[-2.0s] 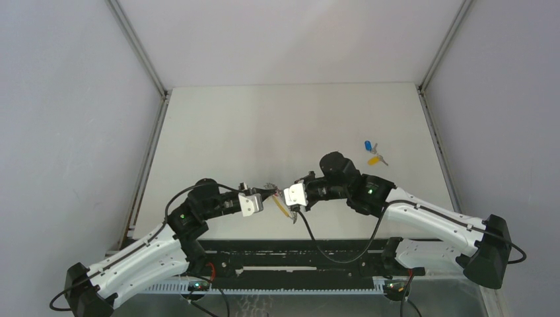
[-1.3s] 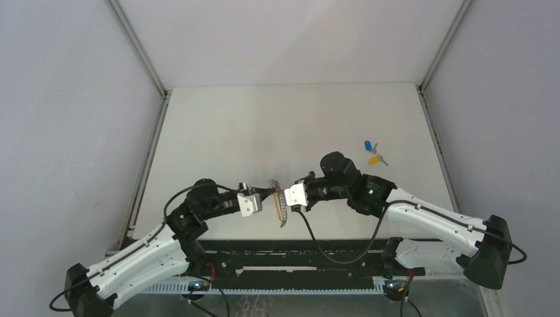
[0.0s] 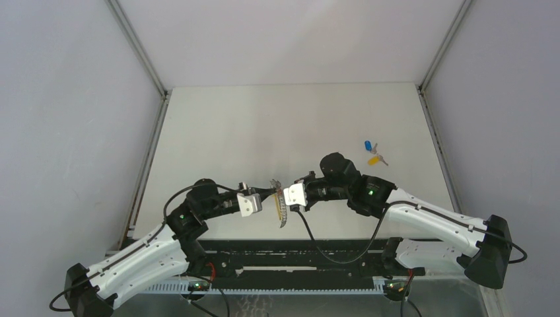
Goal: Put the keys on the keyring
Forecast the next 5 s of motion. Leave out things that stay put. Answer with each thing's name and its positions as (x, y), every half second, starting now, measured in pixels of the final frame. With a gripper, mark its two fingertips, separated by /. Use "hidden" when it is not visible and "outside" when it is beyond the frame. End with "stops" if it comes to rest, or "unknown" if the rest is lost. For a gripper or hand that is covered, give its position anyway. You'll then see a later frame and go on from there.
large metal keyring with yellow bar: (280, 203) (281, 203) (278, 201) (268, 195) (258, 186) (255, 186) stops
key with red tag: (278, 190) (279, 189) (275, 189) (263, 185) (250, 181) (247, 181) (246, 182) stops
key with black tag: hidden hidden hidden (302, 207) (305, 218) (295, 212) stops
robot's left gripper: (277, 190)/(277, 190) (278, 191)/(278, 191) (277, 190)/(277, 190) (265, 185)/(265, 185) (248, 172)/(248, 172) (245, 173)/(245, 173) stops
robot's right gripper: (283, 190)/(283, 190) (280, 191)/(280, 190) (281, 189)/(281, 188) (296, 202)/(296, 202) (307, 217)/(307, 217) (294, 202)/(294, 202) (290, 197)/(291, 196) (293, 180)/(298, 176) (296, 193)/(301, 191) (292, 199)/(297, 199) (292, 202)/(295, 202)

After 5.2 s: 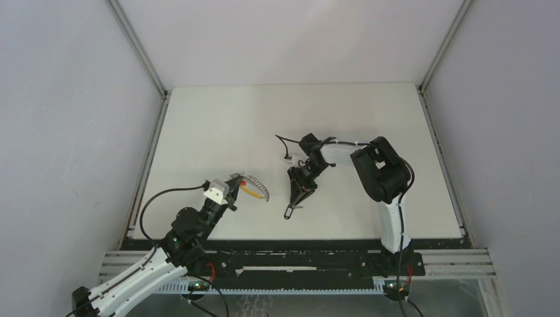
key with black tag: (291, 211) (291, 212) (290, 212) (290, 212) (292, 213) (294, 211) (302, 214) (307, 213) (313, 212) (309, 205) (300, 200)
robot's right gripper: (292, 203)/(295, 202) (291, 202)/(293, 202) (289, 202)/(291, 202) (289, 206)/(291, 206) (290, 208)/(290, 207) (294, 201)/(294, 201) (298, 203)/(298, 202) (310, 198)/(310, 198) (316, 207)/(317, 207) (308, 203)/(308, 203) (297, 197)/(298, 197)

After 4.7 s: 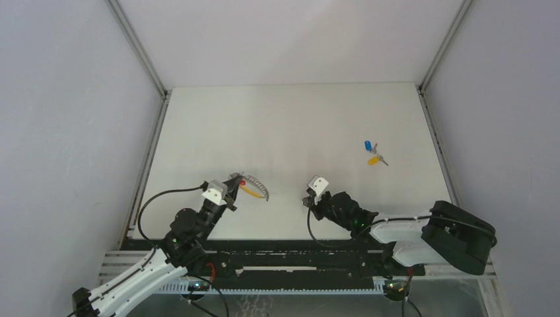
large metal keyring with yellow bar: (252, 187) (252, 187) (253, 187) (252, 186) (250, 185) (249, 184) (249, 184) (249, 184) (251, 186) (260, 192) (275, 200)
key with red tag: (242, 183) (242, 183) (243, 183) (242, 183) (241, 182) (240, 181) (240, 181) (240, 181) (242, 183) (251, 186) (270, 190)
key with black tag: (307, 202) (296, 199) (291, 201) (291, 203) (291, 203) (291, 203) (291, 203) (291, 202) (292, 198) (294, 189) (299, 190)
robot's left gripper: (242, 175)/(242, 175) (242, 176)/(242, 176) (243, 176)/(243, 176) (242, 175)/(242, 175) (240, 174)/(240, 174) (239, 174)/(239, 174) (238, 174)/(238, 174) (239, 174)/(239, 174) (239, 174)/(239, 174) (251, 181)/(251, 181) (271, 188)/(271, 188)
robot's right gripper: (304, 198)/(304, 198) (293, 195)/(293, 195) (289, 197)/(289, 196) (289, 187)/(293, 182) (291, 201)/(294, 196) (288, 199)/(290, 196) (287, 200)/(289, 197) (287, 199)/(288, 198) (289, 199)/(289, 198) (294, 187)/(295, 186) (299, 187)/(299, 186)

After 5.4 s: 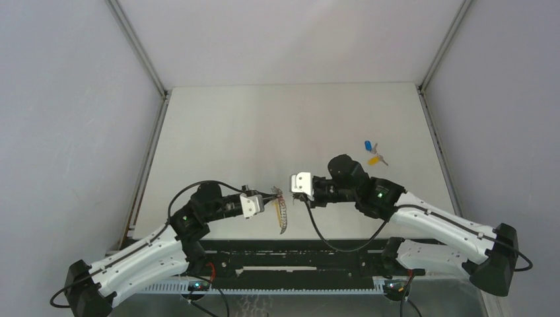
robot's right gripper: (293, 196)/(293, 195) (289, 200)/(289, 199) (288, 199)/(288, 198) (288, 200)/(287, 199) (286, 200)/(286, 200) (286, 200)/(286, 200) (284, 200)/(284, 200) (284, 197)/(284, 197) (281, 197)/(281, 196) (293, 195)/(293, 194) (295, 189)/(295, 188)

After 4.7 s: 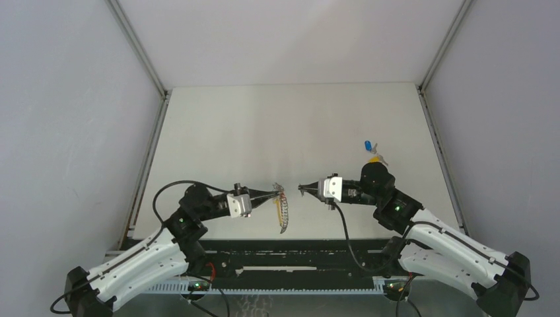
key with black tag: (302, 191) (296, 193) (294, 195) stops

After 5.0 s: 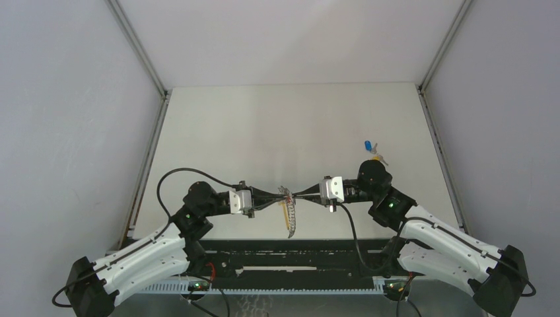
large metal keyring with yellow bar: (288, 211) (288, 211) (288, 211) (288, 210) (289, 210) (288, 210) (280, 206) (261, 196) stops
key with red tag: (289, 198) (289, 198) (288, 198) (286, 199) (285, 199) (285, 198) (278, 194) (257, 189) stops
key with black tag: (293, 199) (293, 199) (292, 199) (291, 198) (291, 197) (292, 197) (297, 199) (308, 212) (301, 202) stops
robot's left gripper: (285, 197)/(285, 197) (285, 197)/(285, 197) (285, 197)/(285, 197) (285, 198)/(285, 198) (285, 194)/(285, 194) (285, 195)/(285, 195) (277, 193)/(277, 193) (256, 180)/(256, 180) stops
robot's right gripper: (292, 196)/(292, 196) (291, 197)/(291, 196) (290, 197)/(290, 197) (288, 197)/(288, 196) (288, 194)/(288, 193) (290, 193)/(290, 192) (292, 190)/(292, 190) (305, 207)/(305, 207) (296, 194)/(296, 193) (290, 192)/(292, 190) (289, 181)/(294, 174)

